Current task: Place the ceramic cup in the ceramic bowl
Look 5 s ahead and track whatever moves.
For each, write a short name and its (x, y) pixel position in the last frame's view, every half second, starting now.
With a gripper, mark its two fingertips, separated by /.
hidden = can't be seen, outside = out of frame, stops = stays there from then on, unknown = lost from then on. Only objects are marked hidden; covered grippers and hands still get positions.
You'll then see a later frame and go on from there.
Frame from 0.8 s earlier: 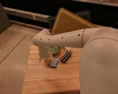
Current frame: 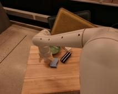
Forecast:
robot's right gripper: (41, 62)/(52, 61) (41, 62)/(52, 61) (41, 62)/(52, 61) (40, 60)/(51, 59) (35, 47)/(47, 45) (39, 48)/(51, 46) (42, 51)/(53, 51) (42, 56)/(53, 55) (43, 55)/(54, 54) (45, 56)/(54, 54) (46, 55)/(50, 55)

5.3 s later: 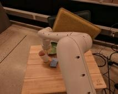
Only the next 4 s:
white ceramic cup: (44, 56) (43, 52) (46, 46) (49, 43) (50, 43) (52, 43) (51, 44) (53, 45) (53, 46)
robot's right gripper: (47, 54)/(48, 54) (45, 49)/(45, 49) (49, 46)/(49, 46) (53, 43)/(53, 43) (53, 43)/(54, 43) (55, 43)/(55, 43) (54, 45)/(55, 45) (53, 45)/(58, 46) (51, 45)/(61, 47)

